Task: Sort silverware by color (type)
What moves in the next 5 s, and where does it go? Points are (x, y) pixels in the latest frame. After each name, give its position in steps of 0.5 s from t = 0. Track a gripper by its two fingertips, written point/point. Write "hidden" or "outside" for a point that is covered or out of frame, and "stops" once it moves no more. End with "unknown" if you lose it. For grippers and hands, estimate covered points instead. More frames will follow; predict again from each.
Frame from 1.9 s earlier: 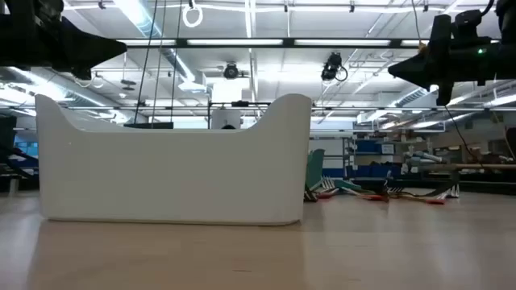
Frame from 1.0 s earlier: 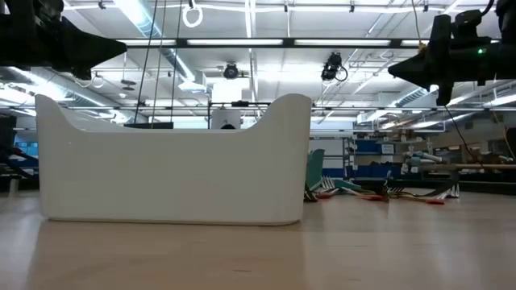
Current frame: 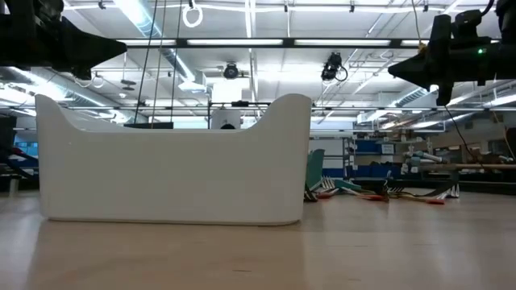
silver fork with red handle: (359, 193) (359, 193) (359, 193) (359, 193) (359, 193) (359, 193) (359, 193) (359, 193) (359, 193) (350, 193) (340, 193)
robot's left gripper: (125, 48)/(125, 48) (125, 46)/(125, 46) (122, 24)/(122, 23) (137, 44)/(137, 44) (149, 68)/(149, 67) (159, 69)/(163, 65) stops
robot's right gripper: (388, 70)/(388, 72) (388, 69)/(388, 70) (389, 48)/(389, 49) (355, 68)/(355, 69) (331, 103)/(331, 104) (333, 144)/(336, 145) (339, 167)/(342, 167) (347, 172)/(350, 172) (346, 184)/(355, 183) (351, 190)/(354, 190) (350, 188)/(351, 188)

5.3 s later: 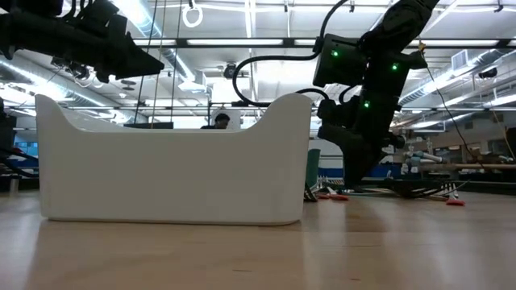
black fork with teal handle: (373, 188) (369, 182) (364, 176) (354, 167) (324, 151) (302, 134) (280, 117) (257, 108) (254, 121) (268, 139) (281, 151)
robot's left gripper: (159, 70)/(163, 66) (160, 85)/(162, 80) (159, 87)/(161, 82) (159, 87)/(161, 81) (160, 87)/(160, 79) (155, 95)/(155, 88) (152, 92)/(151, 85) (157, 96)/(156, 89) (154, 102)/(153, 95) (151, 105)/(151, 99) (151, 105)/(151, 99)
robot's right gripper: (349, 187)/(350, 187) (355, 181)/(355, 181) (345, 170)/(345, 170) (322, 159)/(322, 159) (286, 130)/(287, 130) (270, 105)/(270, 105) (258, 97)/(258, 97) (240, 95)/(241, 95) (235, 108)/(235, 108) (252, 126)/(252, 126) (259, 140)/(259, 140)

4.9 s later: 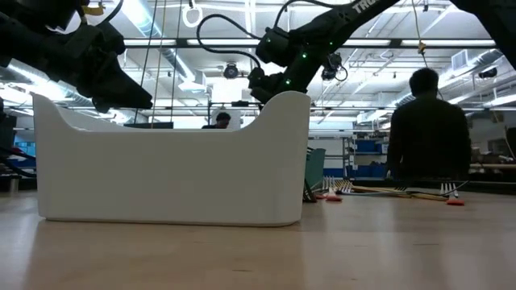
robot's right gripper: (257, 138)/(257, 138) (261, 143)/(262, 143) (259, 134)/(261, 135) (253, 131)/(255, 132) (252, 129)/(256, 132) (257, 131)/(262, 132) (285, 139)/(289, 138) (321, 155)/(325, 154) (352, 161)/(355, 159) (408, 176)/(406, 172) (415, 187)/(409, 181)

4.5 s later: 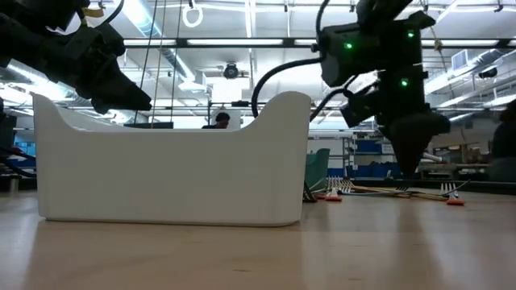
black fork with blue-green handle: (397, 193) (397, 193) (397, 193) (397, 192) (381, 168) (356, 135) (324, 114) (302, 132) hidden hidden hidden
robot's right gripper: (408, 176)/(406, 172) (415, 187)/(409, 181) (405, 192)/(401, 185) (403, 192)/(402, 191) (387, 162)/(386, 161) (370, 126)/(370, 126) (327, 113)/(327, 113) (309, 128)/(309, 128) (307, 151)/(307, 151) (309, 154)/(309, 153) (309, 146)/(308, 145)

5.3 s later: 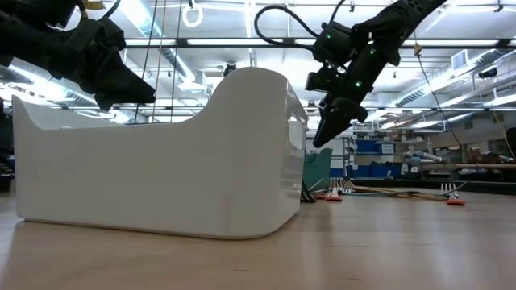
silver fork with red handle: (452, 197) (452, 197) (452, 197) (452, 197) (452, 197) (452, 197) (452, 197) (452, 197) (452, 197) (452, 197) (447, 179)
robot's left gripper: (154, 99)/(154, 92) (154, 99)/(154, 92) (153, 100)/(153, 91) (164, 105)/(166, 99) (170, 108)/(171, 103) (174, 100)/(175, 95) (180, 93)/(180, 89) (184, 88)/(184, 84) (183, 88)/(183, 84) (182, 91)/(181, 87) (177, 96)/(176, 92)
robot's right gripper: (316, 145)/(315, 144) (314, 134)/(313, 133) (320, 128)/(321, 129) (338, 129)/(338, 130) (342, 129)/(342, 129) (345, 127)/(346, 128) (389, 163)/(390, 162) (437, 168)/(431, 166) (456, 179)/(445, 178) (461, 189)/(441, 188) (461, 200)/(450, 200)

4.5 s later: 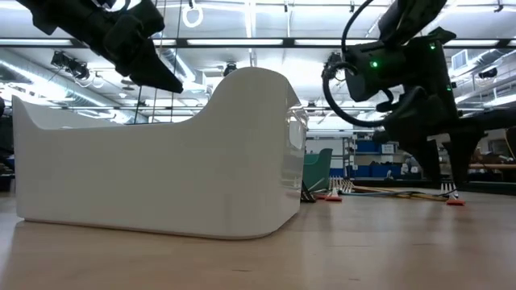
silver fork with red handle: (452, 197) (447, 179) (441, 162) (435, 144) hidden hidden hidden (229, 34) stops
robot's left gripper: (182, 91)/(181, 87) (177, 96)/(176, 92) (176, 97)/(176, 92) (176, 97)/(175, 93) (189, 94)/(187, 90) (211, 89)/(211, 82) (222, 67)/(225, 58) (226, 37)/(231, 28) (227, 23)/(231, 13) (241, 19)/(244, 14) (243, 18)/(243, 18)
robot's right gripper: (461, 189)/(441, 188) (461, 200)/(450, 200) (454, 193)/(452, 193) (465, 150)/(464, 150) (405, 145)/(404, 146) (312, 141)/(312, 141) (254, 98)/(254, 98) (232, 55)/(233, 55) (227, 35)/(228, 35) stops

